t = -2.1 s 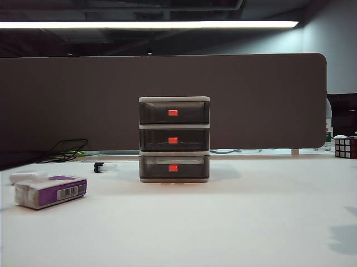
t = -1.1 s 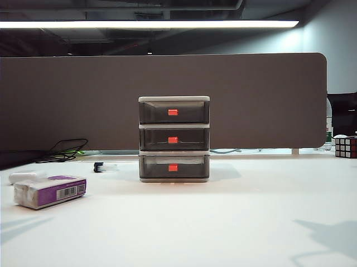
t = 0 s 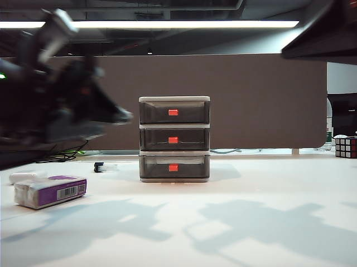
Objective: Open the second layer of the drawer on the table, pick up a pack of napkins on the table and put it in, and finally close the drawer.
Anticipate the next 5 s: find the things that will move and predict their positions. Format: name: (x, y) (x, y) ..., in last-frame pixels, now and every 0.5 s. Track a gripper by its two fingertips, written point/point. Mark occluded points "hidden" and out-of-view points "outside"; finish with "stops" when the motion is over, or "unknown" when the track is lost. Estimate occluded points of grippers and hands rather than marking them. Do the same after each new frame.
robot's left gripper: (103, 129)/(126, 118) (143, 102)/(165, 91) (153, 129)/(179, 126) (165, 136)/(191, 132) (152, 140)/(177, 138) (160, 142)/(182, 140) (163, 142)/(185, 140) (166, 143)/(181, 142) (168, 143)/(179, 142) (173, 142)/(175, 142) (173, 142)/(175, 142)
robot's right gripper: (287, 49)/(287, 49) (244, 74)/(244, 74) (221, 79)/(221, 79) (215, 90)/(215, 90) (213, 93)/(213, 93) (212, 92)/(212, 92) (212, 91)/(212, 91) (212, 91)/(212, 91) (212, 92)/(212, 92) (211, 95)/(211, 95) (195, 101)/(195, 101)

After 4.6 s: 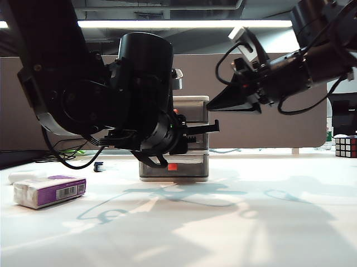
robot's left gripper: (173, 142)/(175, 142) (173, 142)/(175, 142) (172, 146)/(175, 146) (182, 150)/(185, 150) (169, 156)/(172, 155) (161, 159)/(178, 157) (149, 136)/(175, 134) (65, 143)/(87, 151) (39, 149)/(59, 154) (24, 169)/(65, 169) (36, 190)/(74, 190)
robot's right gripper: (208, 106)/(208, 106) (191, 104)/(191, 104) (189, 108)/(189, 108) (191, 111)/(191, 111) (188, 111)/(188, 111) (186, 111)/(186, 111) (186, 111)/(187, 111) (186, 112)/(186, 112) stops

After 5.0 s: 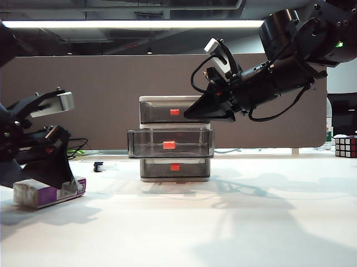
purple and white napkin pack: (50, 192) (51, 191) (52, 191) (58, 179) (72, 131) (105, 103) (134, 104) (156, 106) (167, 95) (169, 106) (172, 130)
robot's left gripper: (36, 190)/(75, 191) (44, 194)/(76, 197) (53, 189)/(77, 191) (59, 181)/(80, 183) (71, 127)/(91, 127) (114, 91)/(131, 89) (146, 103)/(158, 100) (161, 108)/(172, 106) (171, 93)/(181, 92) (176, 111)/(185, 111) (172, 115)/(186, 115)
robot's right gripper: (186, 114)/(186, 114) (186, 114)/(186, 114) (186, 114)/(186, 114) (186, 114)/(186, 114) (186, 114)/(186, 114) (187, 113)/(187, 113) (192, 113)/(192, 113) (196, 114)/(196, 114) (196, 81)/(196, 81) (201, 77)/(201, 77) (201, 77)/(201, 77)

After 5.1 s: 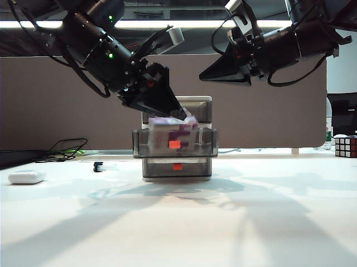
robot's left gripper: (173, 117)/(186, 117) (187, 125)/(202, 128) (176, 83)/(192, 84) (173, 110)/(176, 109) (174, 145)/(175, 145) (174, 137)/(175, 137) (170, 156)/(171, 157) (173, 145)/(174, 146) (168, 135)/(169, 135) (166, 125)/(168, 125) (125, 67)/(127, 68)
robot's right gripper: (201, 77)/(201, 77) (201, 77)/(201, 77) (201, 75)/(201, 75) (196, 66)/(196, 66) (188, 81)/(188, 81) (187, 93)/(187, 93) (187, 93)/(187, 93) (187, 93)/(187, 93) (187, 93)/(187, 93) (188, 95)/(188, 95) (198, 68)/(198, 68)

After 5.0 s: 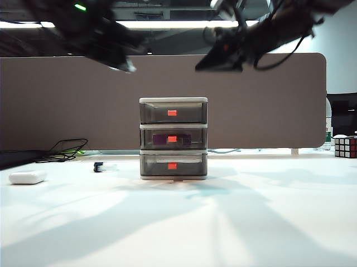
robot's left gripper: (126, 67)/(128, 68) (78, 59)/(80, 59) (62, 84)/(64, 84) (54, 90)/(56, 89) (48, 93)/(50, 92) (13, 77)/(15, 77) outside outside outside outside outside
robot's right gripper: (198, 69)/(198, 69) (236, 66)/(236, 66) (285, 80)/(285, 80) (319, 97)/(319, 97) (345, 108)/(345, 108) outside outside outside outside outside outside

